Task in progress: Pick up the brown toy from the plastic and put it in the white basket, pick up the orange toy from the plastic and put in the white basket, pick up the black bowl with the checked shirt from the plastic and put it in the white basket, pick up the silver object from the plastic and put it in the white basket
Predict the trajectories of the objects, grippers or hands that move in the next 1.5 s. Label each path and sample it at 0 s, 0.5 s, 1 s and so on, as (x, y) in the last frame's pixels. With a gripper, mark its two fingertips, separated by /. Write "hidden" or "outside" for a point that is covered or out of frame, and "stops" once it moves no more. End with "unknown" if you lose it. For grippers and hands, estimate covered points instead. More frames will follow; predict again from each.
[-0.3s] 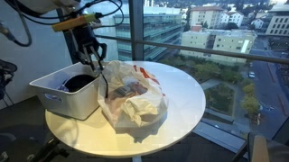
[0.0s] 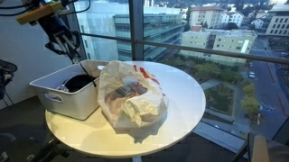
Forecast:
silver utensil: (86, 72) (85, 84) hidden hidden
gripper: (81, 57)/(75, 60) (80, 69)/(75, 72) (83, 80)/(74, 86) (83, 72)/(66, 80)

